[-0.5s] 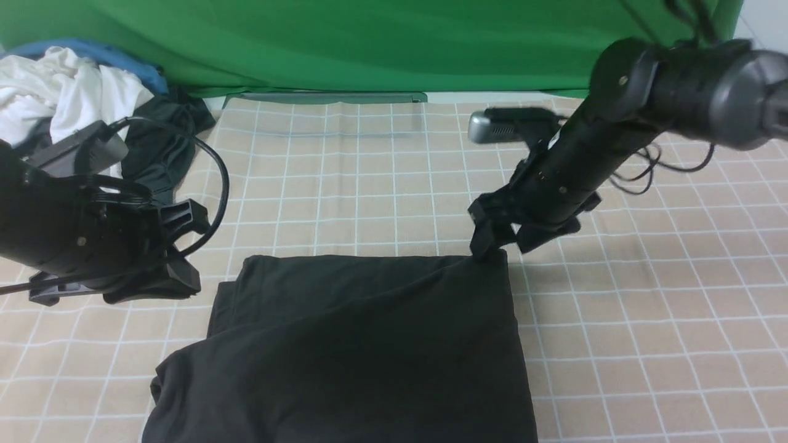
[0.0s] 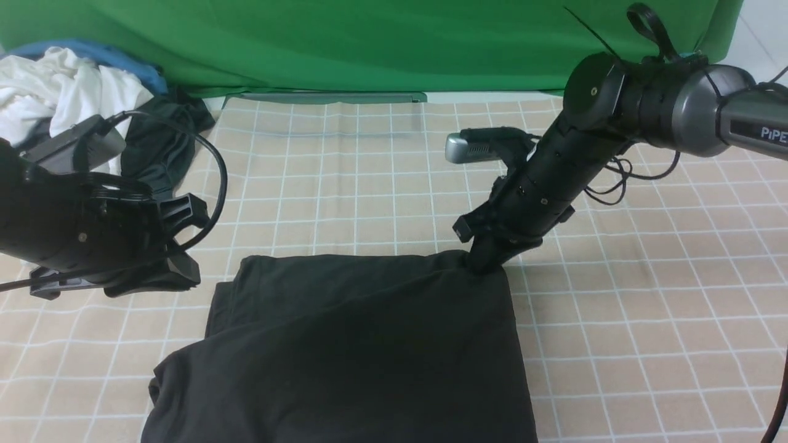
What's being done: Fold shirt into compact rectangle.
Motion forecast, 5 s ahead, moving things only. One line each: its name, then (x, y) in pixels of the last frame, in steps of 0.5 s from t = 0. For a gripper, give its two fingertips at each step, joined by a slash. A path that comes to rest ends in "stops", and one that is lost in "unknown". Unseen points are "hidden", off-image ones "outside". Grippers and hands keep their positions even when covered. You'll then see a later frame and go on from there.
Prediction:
dark gray shirt: (357, 369) (383, 341) (408, 313) (424, 297) stops
robot's left gripper: (187, 271)/(187, 271) (187, 271)/(187, 271) (185, 276)/(186, 276) (123, 253)/(123, 253) (52, 223)/(52, 223) (44, 203)/(44, 203) (35, 203)/(36, 203) outside (44, 384)/(44, 384) stops
robot's right gripper: (476, 273)/(483, 272) (527, 187)/(534, 188) (552, 161)/(578, 160) outside outside outside outside outside outside outside outside

